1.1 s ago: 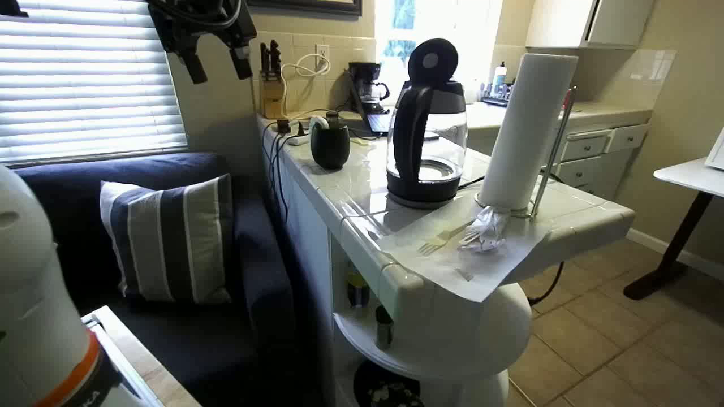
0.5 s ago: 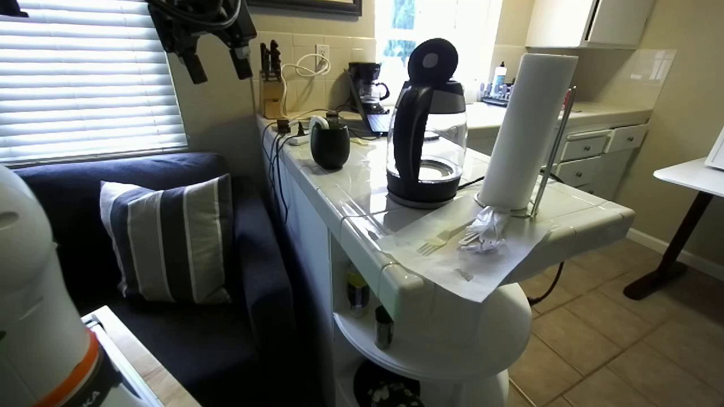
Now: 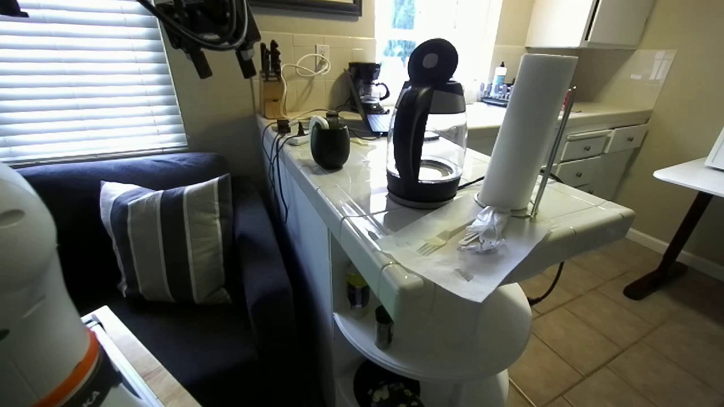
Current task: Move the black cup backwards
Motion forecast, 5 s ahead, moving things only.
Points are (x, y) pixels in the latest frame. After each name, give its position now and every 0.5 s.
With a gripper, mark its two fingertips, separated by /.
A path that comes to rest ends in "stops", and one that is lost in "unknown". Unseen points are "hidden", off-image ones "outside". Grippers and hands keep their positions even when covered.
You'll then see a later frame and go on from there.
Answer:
black cup: (329, 146) (329, 146) (329, 146) (329, 146) (329, 146) (329, 146) (330, 146) (332, 146) (334, 132) (337, 114) (347, 110)
gripper: (253, 79)/(213, 79) (271, 112)/(240, 107) (303, 113)/(284, 105) (322, 119)/(309, 110) (323, 119)/(311, 109) (328, 128)/(321, 116) (337, 143)/(334, 134) (337, 145)/(336, 142) (337, 145)/(337, 144) (338, 115)/(338, 115) (351, 90)/(352, 90)

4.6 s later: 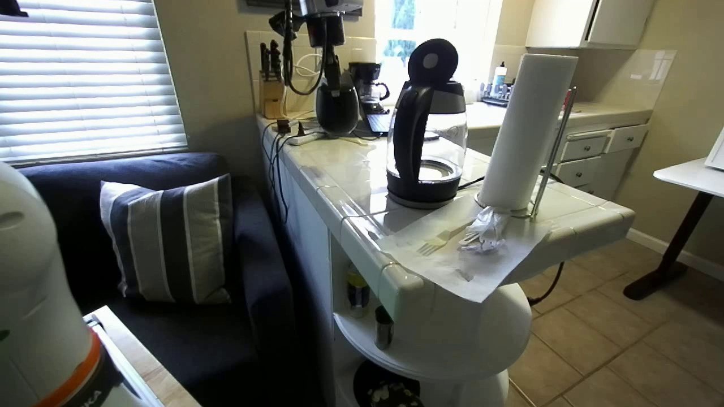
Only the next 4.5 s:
black cup: (337, 111) (349, 110) (362, 109) (375, 116) (389, 135) (396, 139) stops
gripper: (339, 107)/(339, 107) (356, 90)/(357, 90) (358, 90)/(359, 90) (372, 116)/(373, 115) (383, 130)/(385, 130) (390, 134)/(391, 134) (392, 136)/(395, 136) (386, 117)/(392, 117) (390, 81)/(385, 82) (415, 65)/(395, 67)

